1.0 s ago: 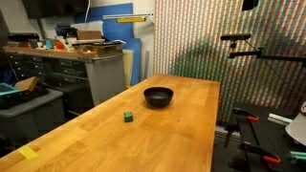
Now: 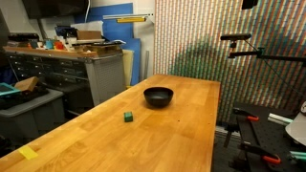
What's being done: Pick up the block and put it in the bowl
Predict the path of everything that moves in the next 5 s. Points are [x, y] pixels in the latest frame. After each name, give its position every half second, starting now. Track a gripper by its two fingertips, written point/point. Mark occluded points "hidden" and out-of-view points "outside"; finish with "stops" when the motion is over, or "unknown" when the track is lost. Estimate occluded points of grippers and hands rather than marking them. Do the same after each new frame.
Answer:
green block: [128, 117] [128, 117] [128, 117] [128, 117] [128, 117] [128, 117] [128, 117] [128, 117] [128, 117] [129, 115] [126, 107]
gripper: [251, 6]/[246, 9] [239, 13]/[242, 16] [211, 33]/[215, 38] [179, 54]/[180, 61] [158, 74]/[157, 84] [143, 88]/[142, 98] [132, 98]/[132, 109] [129, 106]/[129, 117] [127, 109]/[127, 120] [128, 112]/[128, 119] [128, 112]/[128, 117]

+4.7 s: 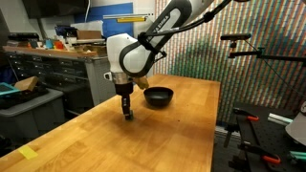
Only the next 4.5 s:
green block: [129, 115] [125, 102] [121, 90] [134, 84] [147, 78] [156, 83] [159, 90] [160, 96] stops
gripper: [128, 113]/[128, 118] [126, 109]/[126, 114] [120, 89]/[119, 94] [130, 74]/[128, 78] [148, 75]/[145, 79] [158, 81]/[154, 85] [162, 90]/[158, 93] [161, 95]/[156, 98] [160, 87]/[152, 92] [163, 68]/[153, 71]

